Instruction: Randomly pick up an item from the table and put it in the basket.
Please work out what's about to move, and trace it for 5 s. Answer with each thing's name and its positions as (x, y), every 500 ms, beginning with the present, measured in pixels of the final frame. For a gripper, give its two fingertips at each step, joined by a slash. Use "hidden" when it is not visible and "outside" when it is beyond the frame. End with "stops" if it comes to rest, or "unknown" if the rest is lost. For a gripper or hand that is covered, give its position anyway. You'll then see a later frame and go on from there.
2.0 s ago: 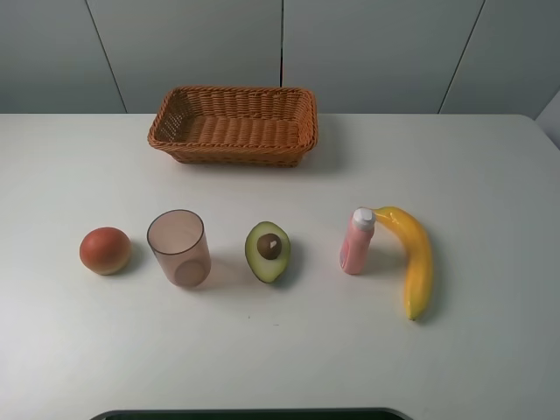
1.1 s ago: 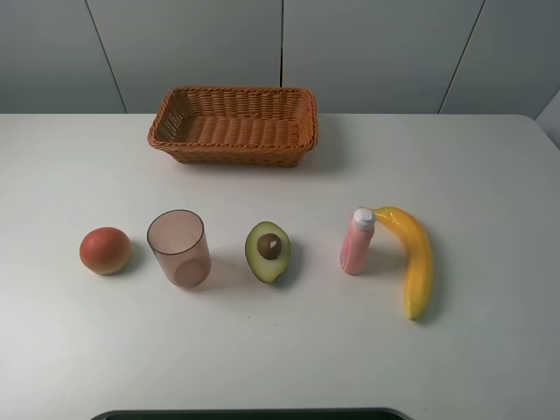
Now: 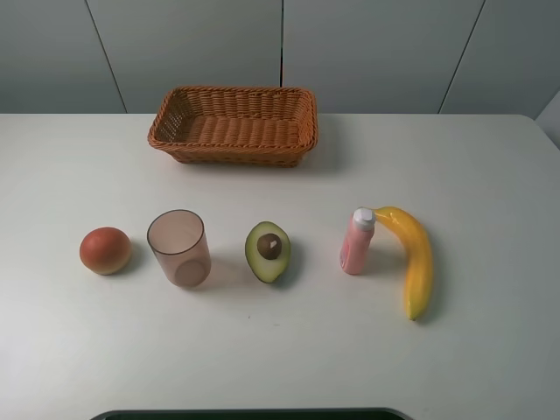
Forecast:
yellow banana: (415, 255) (415, 255) (415, 255) (415, 255) (415, 255) (415, 255) (415, 255) (416, 259) (417, 259) (368, 180) (314, 93)
black robot gripper: outside outside outside (435, 186)/(508, 181) (399, 236)/(462, 231) (386, 255)/(446, 253) (384, 256)/(443, 254) (402, 258)/(434, 252) (405, 259)/(435, 252) (364, 193)/(383, 181) (319, 121)/(326, 104)

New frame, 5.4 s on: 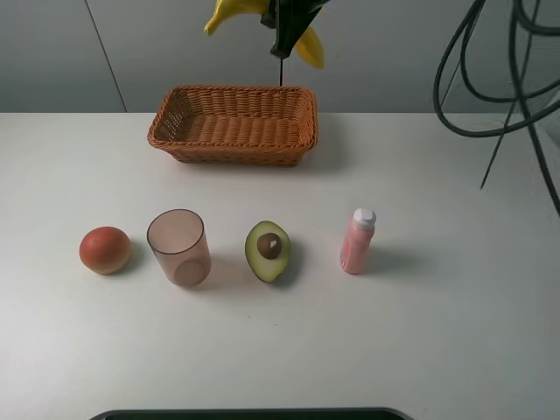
yellow banana: (267, 18) (241, 84) (239, 93) (225, 126) (231, 129) stops
black robot gripper: (280, 58)/(276, 37) (246, 114)/(243, 92) (243, 121)/(241, 100) (247, 119)/(230, 106) (284, 20)/(274, 11) outside outside outside outside outside outside

